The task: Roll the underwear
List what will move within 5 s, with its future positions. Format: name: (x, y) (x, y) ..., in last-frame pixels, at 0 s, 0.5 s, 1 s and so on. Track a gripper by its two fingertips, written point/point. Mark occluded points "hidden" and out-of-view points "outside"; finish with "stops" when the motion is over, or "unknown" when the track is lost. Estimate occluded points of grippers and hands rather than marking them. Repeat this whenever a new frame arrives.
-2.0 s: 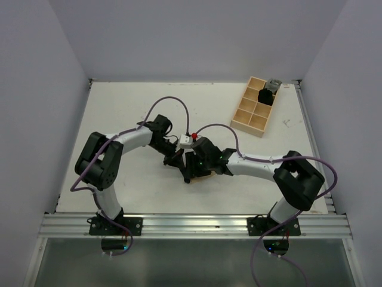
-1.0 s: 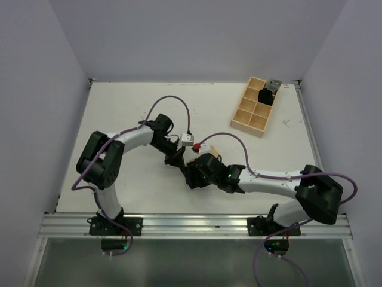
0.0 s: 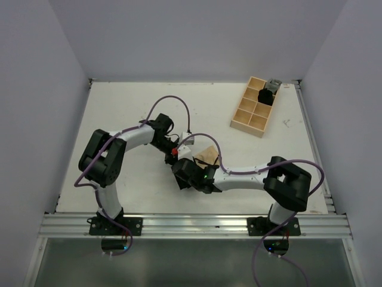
robot's left gripper: (185, 168)/(185, 168) (184, 167)/(184, 167) (182, 155)/(183, 157) (161, 143)/(163, 143) (172, 164)/(175, 165) (178, 168)/(182, 170) (176, 175)/(181, 177) (178, 174)/(183, 175) (182, 172)/(186, 173) (187, 170)/(190, 171) (189, 170)/(193, 170)
robot's right gripper: (180, 179)/(189, 174) (185, 176)/(188, 174) (185, 181)/(186, 181) (187, 179)/(187, 179) (187, 180)/(187, 180) (189, 181)/(189, 181) (189, 181)/(189, 181) (189, 182)/(189, 182) (188, 181)/(190, 182) (194, 177)/(198, 177) (193, 179)/(196, 178)

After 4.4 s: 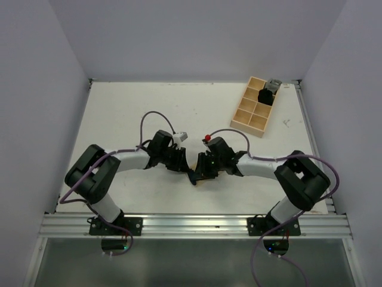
robot's left gripper: (186, 170)/(189, 171) (189, 170)/(193, 170) (190, 170)/(193, 170) (190, 170)/(193, 170) (190, 170)/(193, 170) (190, 170)/(193, 170) (190, 169)/(193, 170) (178, 165)/(183, 165) (165, 168)/(170, 168) (176, 171)/(181, 172) (183, 173)/(188, 173)

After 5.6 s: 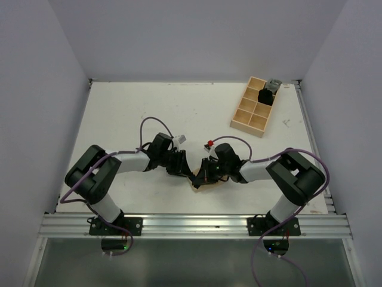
beige underwear with navy trim: (210, 173) (212, 173) (212, 173) (212, 173) (212, 173) (213, 174) (215, 181) (217, 187) (219, 189) (220, 192) (220, 193)
robot's left gripper: (187, 175)/(192, 175) (193, 176)/(193, 176) (192, 177)/(193, 177) (192, 177)/(192, 177) (192, 177)/(192, 177) (188, 174)/(191, 174) (175, 164)/(181, 164) (183, 173)/(188, 174) (197, 175)/(201, 176) (209, 178)/(211, 179) (215, 183)/(217, 184)
robot's right gripper: (193, 183)/(193, 183) (194, 183)/(197, 182) (196, 185)/(200, 182) (195, 185)/(201, 181) (196, 187)/(202, 182) (198, 184)/(199, 184) (199, 187)/(200, 187) (203, 195)/(203, 195) (204, 195)/(205, 195) (207, 200)/(208, 200) (207, 200)/(208, 200)

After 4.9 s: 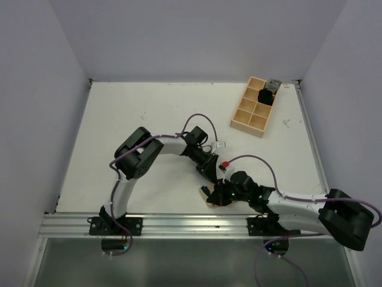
beige underwear with navy trim: (220, 193) (216, 188) (205, 177) (201, 175) (200, 176) (200, 176) (201, 178) (203, 178) (204, 177) (205, 177) (208, 173)
robot's left gripper: (215, 182)/(217, 183) (214, 182)/(214, 182) (195, 164)/(195, 164) (178, 148)/(180, 148) (166, 166)/(170, 167) (177, 172)/(180, 173) (184, 169)/(185, 172) (185, 169)/(185, 172) (189, 175)/(189, 178) (193, 176)/(193, 176) (193, 178)/(193, 178)
robot's right gripper: (207, 200)/(208, 200) (206, 198)/(206, 198) (191, 185)/(191, 184) (187, 185)/(188, 185) (188, 186)/(189, 186) (189, 186)/(189, 186) (191, 187)/(191, 187) (193, 186)/(194, 186) (194, 186)/(195, 186) (195, 186)/(195, 186) (199, 184)/(201, 185)

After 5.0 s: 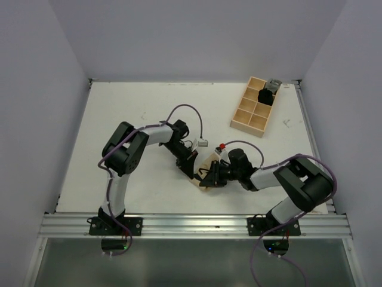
robot's left gripper: (193, 178)/(193, 178) (195, 174)/(195, 174) (195, 174)/(195, 174) (195, 174)/(195, 174) (195, 174)/(195, 174) (195, 173)/(195, 173) (195, 173)/(195, 173) (195, 173)/(195, 173) (194, 168)/(194, 168) (172, 141)/(174, 141) (172, 151)/(175, 151)
robot's right gripper: (200, 184)/(201, 184) (207, 181)/(211, 181) (205, 180)/(212, 176) (197, 182)/(205, 174) (195, 186)/(201, 176) (196, 184)/(202, 176) (196, 183)/(201, 175) (197, 184)/(202, 176) (198, 180)/(199, 180) (199, 180)/(200, 179) (197, 182)/(198, 182)

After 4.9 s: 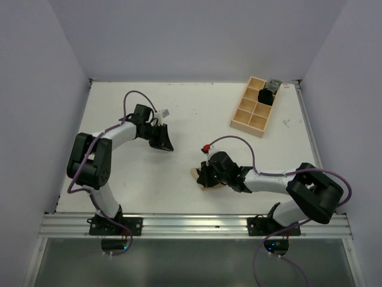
beige underwear with navy trim: (209, 176) (209, 181) (210, 184) (211, 185) (211, 185) (211, 185) (209, 183) (200, 173) (196, 168) stops
robot's left gripper: (171, 150)/(173, 150) (192, 155)/(194, 155) (207, 164)/(209, 164) (211, 170)/(211, 170) (202, 164)/(203, 164) (210, 175)/(212, 176) (209, 177)/(209, 177) (192, 165)/(192, 165) (185, 156)/(187, 157) (176, 151)/(179, 153) (184, 163)/(185, 165)
robot's right gripper: (198, 181)/(199, 181) (198, 187)/(199, 187) (200, 188)/(201, 188) (202, 190)/(203, 190) (200, 190)/(201, 190) (200, 190)/(201, 190) (200, 189)/(200, 189) (190, 181)/(191, 181) (188, 179)/(189, 178) (189, 177)/(189, 178) (191, 175)/(191, 175)

